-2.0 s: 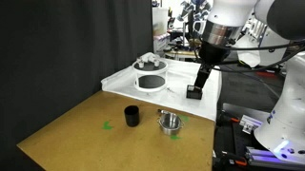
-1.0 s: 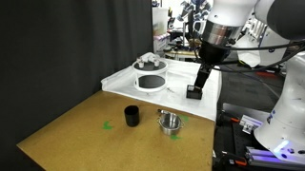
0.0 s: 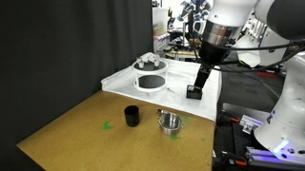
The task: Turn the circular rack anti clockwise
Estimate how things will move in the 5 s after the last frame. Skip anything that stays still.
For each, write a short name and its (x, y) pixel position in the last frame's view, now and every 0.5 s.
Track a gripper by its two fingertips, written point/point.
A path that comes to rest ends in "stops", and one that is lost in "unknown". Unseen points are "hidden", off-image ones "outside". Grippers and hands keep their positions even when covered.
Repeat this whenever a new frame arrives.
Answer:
gripper: (202, 78)/(196, 91) (202, 78)/(196, 91) (202, 78)/(196, 91) (200, 69)/(194, 81) (192, 48)/(191, 59) (189, 39)/(193, 49) (189, 39)/(193, 49) (180, 38)/(187, 47) (169, 40)/(177, 47) (163, 49)/(170, 55) (162, 57)/(168, 62)

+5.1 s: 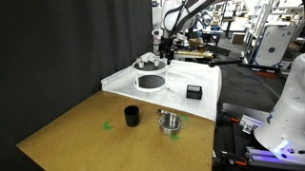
gripper: (161, 59)/(168, 65) (163, 63)/(169, 69) (165, 63)/(170, 68) (163, 62)/(168, 68) (159, 65)/(164, 70) (158, 69)/(163, 73) (159, 70)/(161, 72) (159, 71)/(159, 72) (165, 68)/(166, 68) (166, 64)/(166, 64) (165, 63)/(165, 63)

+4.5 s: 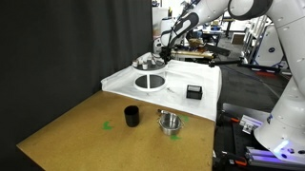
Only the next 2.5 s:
gripper: (166, 65)/(166, 65) (165, 63)/(165, 63) (168, 58)/(168, 58) (168, 48)/(168, 48) (168, 43)/(170, 44) (168, 43)/(171, 45)

